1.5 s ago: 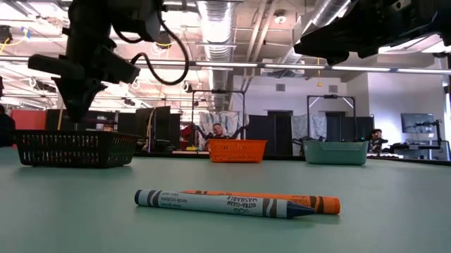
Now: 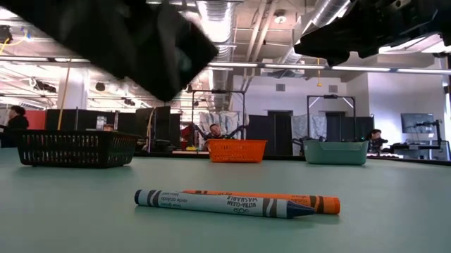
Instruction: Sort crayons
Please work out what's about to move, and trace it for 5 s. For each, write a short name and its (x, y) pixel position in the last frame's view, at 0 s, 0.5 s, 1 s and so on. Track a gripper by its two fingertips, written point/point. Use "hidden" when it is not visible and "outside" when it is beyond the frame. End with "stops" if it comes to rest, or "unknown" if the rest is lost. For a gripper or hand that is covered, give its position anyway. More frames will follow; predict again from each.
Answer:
blue-green crayon: (224, 204) (224, 204) (224, 204) (225, 206) (219, 209) (183, 195) hidden hidden hidden hidden hidden
orange crayon: (258, 201) (258, 201) (258, 201) (263, 202) (281, 204) (280, 197) (284, 189) (288, 181) (289, 179) stops
robot's left gripper: (182, 80)/(151, 61) (173, 145)/(151, 142) (162, 168)/(141, 168) (165, 179)/(144, 180) (154, 252)/outside (160, 170)/(157, 170) (211, 47)/(210, 47) (256, 18)/(256, 18) (229, 8)/(229, 7) (229, 0)/outside outside
robot's right gripper: (301, 44)/(295, 50) (301, 45)/(295, 51) (301, 45)/(295, 51) (301, 45)/(295, 50) (300, 47)/(295, 52) (300, 50)/(294, 55) (302, 58)/(296, 62) (291, 39)/(284, 42) (264, 2)/(260, 9) outside outside

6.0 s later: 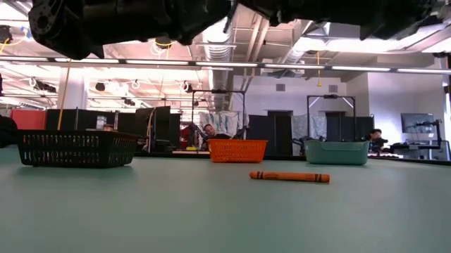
blue-green crayon: (233, 10) (285, 66) (328, 116) (333, 131) hidden hidden hidden hidden hidden hidden hidden
orange crayon: (290, 177) (290, 177) (290, 177) (290, 177) (290, 177) (290, 177) (290, 177) (291, 177) (292, 177) (290, 140) (277, 121)
robot's left gripper: (230, 8)/(231, 3) (191, 104)/(193, 106) (175, 120)/(175, 123) (174, 120)/(175, 122) (178, 116)/(180, 117) (209, 95)/(204, 89) (279, 129)/(275, 133) (286, 150)/(284, 152) (277, 197)/(274, 203) (283, 180)/(283, 181) (269, 82)/(269, 82)
robot's right gripper: outside (276, 59)/(276, 59) (315, 112)/(316, 111) (326, 136)/(326, 136) (333, 137)/(329, 134) (327, 96)/(323, 95) (388, 50)/(373, 53) (400, 52)/(385, 53) (391, 49)/(377, 51) (391, 50)/(377, 51) (390, 45)/(377, 47)

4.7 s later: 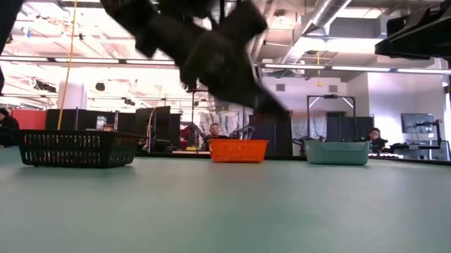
orange crayon: (289, 115) (268, 125) (248, 136) (227, 146) (232, 135) (238, 124) (236, 117) hidden hidden hidden hidden
robot's left gripper: (289, 125)/(288, 125) (252, 99)/(252, 99) (228, 124)/(228, 124) (222, 143)/(222, 143) (215, 144)/(215, 144) (231, 132)/(231, 131) (231, 120)/(231, 120) (230, 116)/(231, 117) (219, 93)/(222, 92) (191, 56)/(192, 53) (161, 37)/(160, 30)
robot's right gripper: (390, 47)/(377, 49) (390, 44)/(377, 46) (390, 46)/(377, 47) (390, 44)/(376, 45) (382, 49)/(370, 50) (382, 49)/(370, 50) (382, 49)/(370, 50) (352, 57)/(345, 58) (340, 65)/(335, 66) (290, 31)/(290, 34) (320, 15)/(320, 15)

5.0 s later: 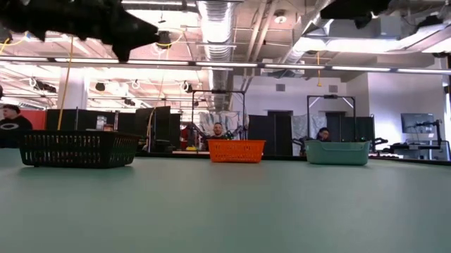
robot's left gripper: (161, 37)/(160, 30) (141, 42)/(138, 34) (129, 48)/(125, 39) (127, 63)/(123, 56) (124, 85)/(121, 80) (127, 54)/(124, 48) (122, 91)/(119, 87) stops
robot's right gripper: (320, 15)/(320, 15) (326, 45)/(326, 45) (340, 76)/(340, 76) (348, 86)/(348, 86) stops

